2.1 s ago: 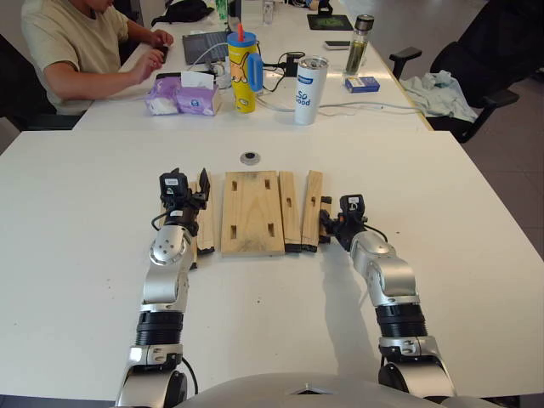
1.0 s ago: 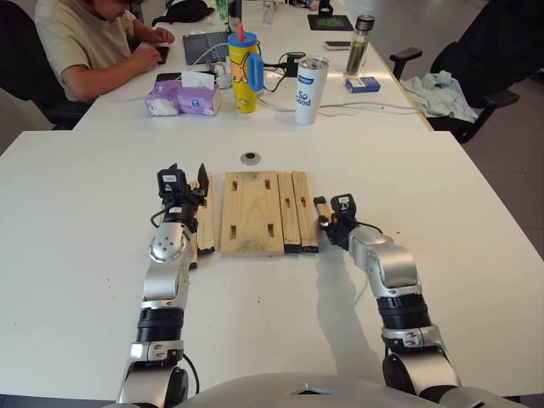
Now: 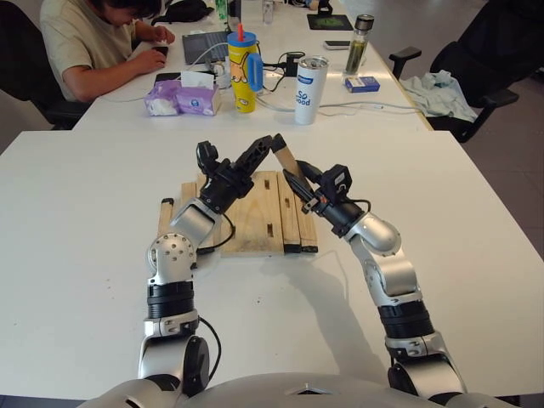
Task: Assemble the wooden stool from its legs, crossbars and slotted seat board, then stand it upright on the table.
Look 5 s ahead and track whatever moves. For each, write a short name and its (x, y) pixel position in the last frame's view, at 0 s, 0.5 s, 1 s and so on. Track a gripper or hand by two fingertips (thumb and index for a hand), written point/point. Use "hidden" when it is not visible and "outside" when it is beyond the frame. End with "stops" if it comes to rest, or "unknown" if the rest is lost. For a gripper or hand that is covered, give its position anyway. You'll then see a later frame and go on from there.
short wooden crossbar with black ends: (292, 168) (286, 173) (286, 172) (227, 165) (189, 169) (183, 181) (186, 184) (188, 181) (185, 185) (193, 183) (200, 184)
left gripper: (262, 138)/(271, 136) (264, 142)/(273, 140) (265, 143)/(272, 144) (203, 140)/(208, 141) (164, 147)/(169, 149) (160, 159)/(165, 161) (162, 161)/(167, 163) (165, 157)/(170, 160) (162, 164)/(167, 167) (178, 160)/(184, 159) (191, 168)/(198, 167)
right gripper: (283, 170)/(297, 161) (277, 174)/(291, 164) (277, 174)/(290, 163) (286, 185)/(303, 174) (292, 187)/(311, 178) (288, 186)/(306, 176) (285, 184)/(303, 175) (284, 186)/(301, 176) (281, 184)/(299, 174) (280, 187)/(298, 177) (279, 189)/(297, 178)
hand on the left: (161, 58)/(167, 58) (160, 56)/(165, 56) (127, 33)/(132, 27) (120, 29)/(133, 25) (130, 35)/(141, 31) (146, 46)/(152, 44) (156, 53)/(161, 53) (158, 54)/(163, 55) stops
hand on the right: (162, 40)/(170, 43) (163, 41)/(172, 44) (163, 40)/(172, 43) (164, 41)/(172, 45) (164, 42)/(172, 45) (163, 42)/(171, 45) (162, 41)/(169, 43) (160, 40)/(167, 43) (159, 41)/(164, 45) (156, 43)/(160, 47) (156, 43)/(159, 47)

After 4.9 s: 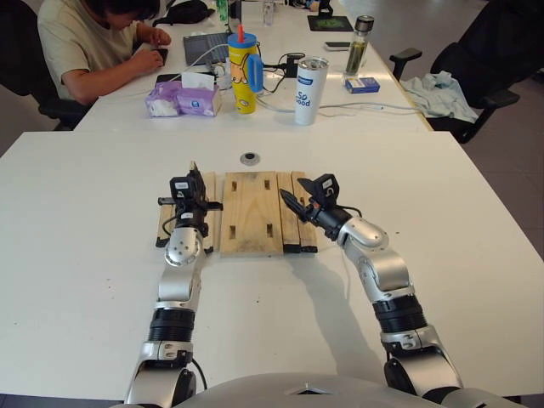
short wooden crossbar with black ends: (200, 184) (202, 184) (203, 184) (204, 184) (204, 184) (204, 184) (202, 184) (209, 128) (234, 138) (254, 145) (260, 144)
slotted wooden stool leg: (207, 212) (207, 212) (207, 212) (207, 212) (207, 212) (207, 212) (207, 212) (226, 156) (261, 169) (289, 181) (297, 180)
left gripper: (190, 167)/(196, 166) (196, 173)/(202, 173) (178, 117)/(203, 118) (173, 112)/(197, 112) (168, 106)/(191, 106) (188, 165)/(212, 163) (196, 171)/(204, 172) (196, 110)/(206, 114) (218, 118)/(228, 121) (235, 123)/(246, 127) (219, 120)/(230, 122)
right gripper: (280, 189)/(298, 178) (278, 189)/(296, 178) (276, 190)/(294, 179) (275, 190)/(294, 181) (275, 190)/(293, 182) (275, 197)/(293, 188) (276, 199)/(294, 190) (289, 167)/(309, 166) (304, 149)/(306, 155) (316, 138)/(304, 147) (322, 147)/(313, 151)

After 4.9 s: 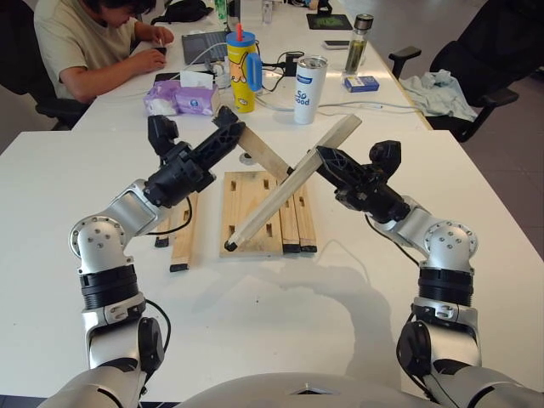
short wooden crossbar with black ends: (255, 145) (282, 139) (270, 156) (255, 174) (244, 197) (244, 199) (231, 198) (224, 198) (226, 198) (230, 197) (238, 198)
slotted wooden stool leg: (292, 182) (317, 174) (307, 174) (293, 181) (283, 193) (284, 194) (270, 194) (263, 195) (266, 195) (270, 194) (278, 193)
slotted wooden seat board: (252, 212) (252, 212) (252, 212) (251, 213) (247, 213) (247, 211) (237, 211) (232, 211) (233, 211) (237, 211) (242, 211)
left gripper: (235, 121)/(246, 124) (154, 116)/(166, 112) (256, 233)/(269, 252) (254, 235)/(264, 257) (251, 235)/(261, 258) (251, 232)/(262, 253) (239, 231)/(251, 252) (234, 231)/(245, 252) (236, 231)/(248, 251) (239, 232)/(252, 251) (247, 233)/(259, 253)
right gripper: (317, 147)/(308, 151) (340, 148)/(334, 152) (315, 151)/(327, 146) (296, 165)/(307, 151) (282, 194)/(295, 169) (301, 203)/(307, 175) (285, 219)/(298, 208) (276, 234)/(293, 233) (276, 235)/(290, 234) (286, 230)/(302, 227) (286, 226)/(301, 222)
hand on the left: (160, 56)/(166, 57) (161, 56)/(167, 57) (161, 57)/(167, 58) (160, 58)/(166, 58) (160, 65)/(166, 66) (162, 66)/(168, 67) (158, 70)/(164, 72) (159, 72)/(165, 74) (161, 71)/(167, 73) (165, 71)/(171, 73) (170, 72)/(176, 74)
hand on the right: (158, 42)/(164, 45) (158, 42)/(164, 45) (157, 42)/(162, 45) (156, 43)/(162, 46) (157, 52)/(165, 55) (159, 53)/(168, 56) (155, 57)/(163, 60) (155, 58)/(162, 62) (158, 57)/(167, 59) (163, 56)/(171, 59) (169, 56)/(177, 59)

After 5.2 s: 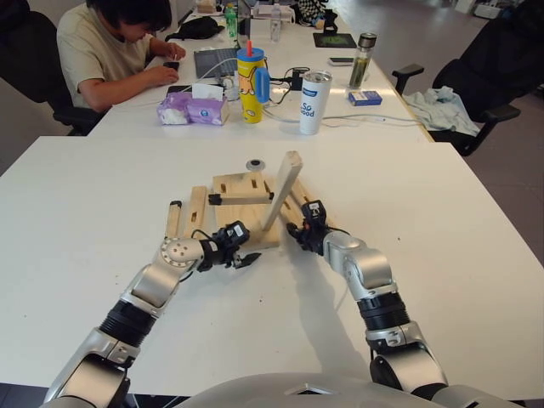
short wooden crossbar with black ends: (241, 199) (253, 205) (254, 206) (252, 206) (252, 206) (252, 206) (252, 206) (251, 206) (254, 203) (259, 199) (261, 198)
slotted wooden stool leg: (280, 193) (293, 195) (295, 196) (294, 196) (294, 196) (294, 196) (294, 196) (294, 196) (296, 192) (300, 187) (301, 187)
slotted wooden stool leg: (292, 212) (312, 170) (303, 150) (286, 135) (275, 165) (265, 204) (243, 237) (191, 216) (180, 201) (192, 204) (203, 200)
left gripper: (250, 234)/(262, 253) (258, 237)/(270, 260) (257, 218)/(264, 246) (254, 193)/(256, 226) (249, 179)/(249, 203) (244, 168)/(243, 181) (215, 198)/(221, 206) (169, 186)/(174, 193) (160, 173)/(167, 182) (176, 178)/(184, 190) (194, 175)/(201, 193)
right gripper: (286, 224)/(301, 220) (308, 191)/(323, 183) (313, 188)/(326, 177) (314, 193)/(324, 177) (308, 216)/(315, 197) (300, 244)/(305, 220) (300, 240)/(299, 220) (261, 257)/(272, 239) (245, 248)/(261, 234) (251, 243)/(267, 228) (250, 246)/(266, 230)
hand on the left: (173, 73)/(178, 75) (167, 69)/(173, 71) (163, 64)/(169, 66) (160, 59)/(166, 61) (159, 57)/(165, 59) (158, 56)/(164, 58) (155, 51)/(159, 52) (129, 36)/(138, 32) (118, 30)/(133, 24) stops
hand on the right: (171, 56)/(179, 59) (164, 53)/(173, 56) (162, 48)/(170, 52) (159, 44)/(167, 47) (159, 43)/(167, 46) (159, 43)/(167, 46) (160, 43)/(167, 46) (158, 45)/(167, 49) (159, 48)/(169, 53) stops

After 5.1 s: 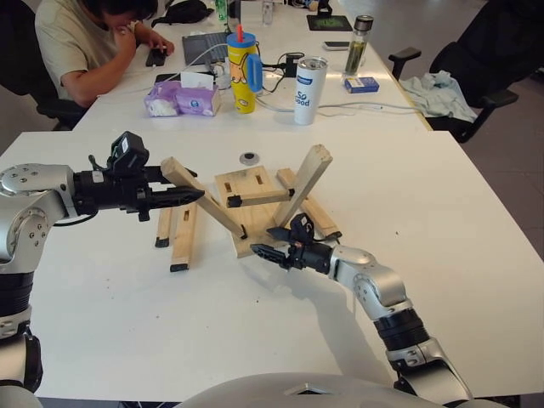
short wooden crossbar with black ends: (261, 198) (264, 198) (271, 198) stops
slotted wooden stool leg: (302, 187) (305, 187) (310, 188) (310, 188) (311, 186) (312, 183) (312, 182) stops
slotted wooden stool leg: (206, 200) (217, 201) (231, 202) (233, 202) stops
left gripper: (197, 174)/(205, 193) (213, 177)/(219, 197) (231, 179)/(239, 200) (234, 179)/(241, 200) (237, 177)/(244, 196) (238, 175)/(246, 193) (238, 174)/(246, 192) (209, 167)/(220, 190) (213, 124)/(238, 142) (216, 81)/(256, 93) (192, 52)/(240, 64)
right gripper: (250, 247)/(266, 230) (248, 249)/(264, 234) (247, 253)/(261, 239) (247, 197)/(263, 181) (252, 179)/(268, 163) (257, 203)/(271, 190) (264, 233)/(277, 224) (261, 230)/(274, 221) stops
hand on the left: (118, 31)/(133, 25) (125, 35)/(137, 29) (136, 38)/(143, 33) (139, 47)/(145, 43) (140, 51)/(147, 46) (148, 56)/(155, 53) (162, 64)/(167, 65) (162, 62)/(167, 63) (160, 65)/(166, 66) (158, 68)/(164, 70) outside
hand on the right: (159, 48)/(168, 54) (163, 50)/(172, 56) (170, 54)/(178, 59) (171, 60)/(180, 66) (171, 62)/(180, 67) (170, 62)/(178, 67) (167, 62)/(176, 67) (162, 57)/(170, 62) (161, 59)/(170, 64) (160, 61)/(169, 65) (165, 56)/(173, 61)

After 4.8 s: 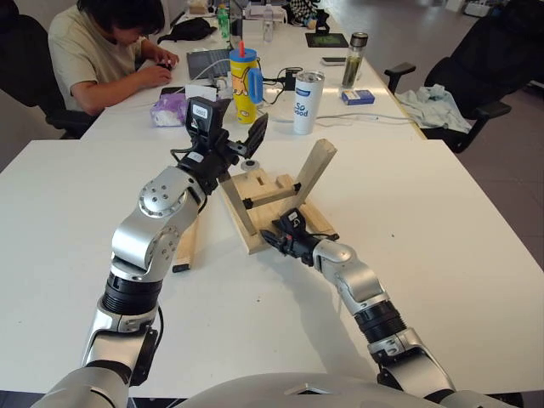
short wooden crossbar with black ends: (273, 196) (273, 195) (273, 195) (261, 202) (235, 217) (224, 222) (232, 218) (228, 201) (224, 193) (220, 186) (216, 178)
slotted wooden stool leg: (308, 181) (308, 179) (309, 179) (300, 191) (275, 217) (258, 233) (271, 229) (255, 221) (237, 215) (219, 210) (201, 204)
slotted wooden stool leg: (235, 200) (234, 199) (233, 199) (219, 202) (192, 206) (187, 200) (194, 198) (207, 178) (210, 170) (213, 162) (216, 154)
slotted wooden stool leg: (308, 208) (308, 207) (308, 205) (310, 205) (310, 204) (311, 203) (314, 202) (326, 203) stops
slotted wooden seat board: (261, 209) (261, 208) (261, 206) (257, 211) (248, 223) (251, 229) (253, 227) (261, 220) (258, 220) (254, 220) (251, 220)
left gripper: (231, 99)/(268, 113) (233, 82)/(276, 101) (310, 195)/(332, 227) (278, 254)/(290, 284) (252, 271)/(261, 304) (235, 280)/(243, 316) (258, 279)/(267, 310) (246, 269)/(255, 297) (234, 258)/(243, 284) (222, 247)/(232, 272) (209, 235)/(220, 259)
right gripper: (260, 231)/(272, 221) (281, 227)/(293, 218) (304, 198)/(316, 188) (279, 172)/(288, 158) (267, 191)/(273, 176) (288, 189)/(298, 175) (292, 201)/(294, 184) (291, 209)/(292, 192) (286, 215)/(289, 198) (282, 220)/(286, 203) (278, 226)/(284, 209)
hand on the left: (165, 72)/(172, 74) outside (156, 54)/(161, 56) stops
hand on the right: (163, 62)/(172, 67) (162, 49)/(169, 53) (157, 42)/(165, 46) (160, 42)/(167, 45) (157, 43)/(165, 47) (157, 45)/(166, 49) (161, 47)/(168, 52) (162, 48)/(170, 54) (162, 47)/(169, 53) stops

